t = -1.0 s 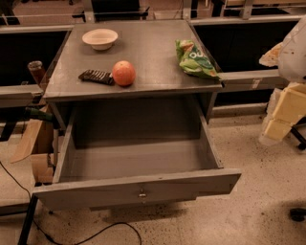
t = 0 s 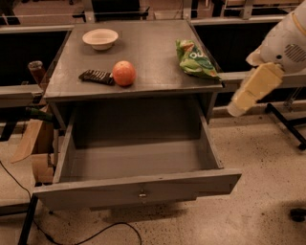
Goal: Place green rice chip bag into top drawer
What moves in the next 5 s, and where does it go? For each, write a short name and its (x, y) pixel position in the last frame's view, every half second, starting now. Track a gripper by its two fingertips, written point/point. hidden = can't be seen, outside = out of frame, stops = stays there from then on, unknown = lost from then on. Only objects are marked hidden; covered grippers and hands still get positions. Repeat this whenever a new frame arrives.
robot gripper with yellow fingers: (233, 112)/(248, 60) (221, 99)/(240, 61) (217, 94)/(237, 62) (198, 82)/(229, 56) (173, 67)/(216, 47) (160, 63)/(212, 48) (160, 62)/(214, 50) (165, 63)/(218, 52) (170, 64)/(222, 55) (172, 69)/(218, 61) (176, 74)/(214, 66)

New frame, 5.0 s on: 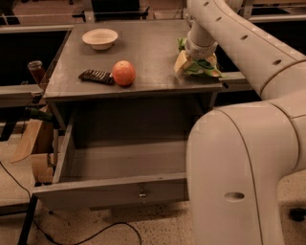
green rice chip bag: (198, 59) (197, 60) (194, 54) (191, 50) (185, 58) (176, 76) (168, 100) (160, 116) (150, 126) (144, 128) (143, 128)
robot gripper with yellow fingers: (176, 74)/(214, 66) (185, 71)/(210, 64) (190, 61)/(209, 55) (190, 58)/(208, 50) (186, 67)/(203, 59) (180, 84)/(195, 76) (173, 107)/(187, 98) (167, 122)/(179, 113) (156, 131)/(168, 123) (148, 133)/(161, 128) (145, 132)/(158, 130)

